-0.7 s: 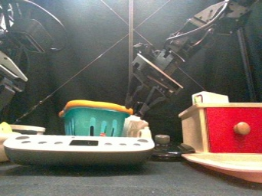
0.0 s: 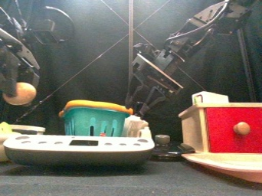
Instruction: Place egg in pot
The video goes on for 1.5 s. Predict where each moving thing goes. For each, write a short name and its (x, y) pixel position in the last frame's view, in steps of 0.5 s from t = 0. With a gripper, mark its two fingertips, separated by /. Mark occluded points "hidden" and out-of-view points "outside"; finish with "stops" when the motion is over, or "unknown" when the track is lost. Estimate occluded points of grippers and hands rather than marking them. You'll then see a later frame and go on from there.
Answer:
brown egg: (20, 94) (30, 110) (30, 116) (32, 128)
left gripper: (11, 96)/(25, 94) (27, 115)/(33, 110) (28, 121)/(34, 115) (27, 121)/(35, 117)

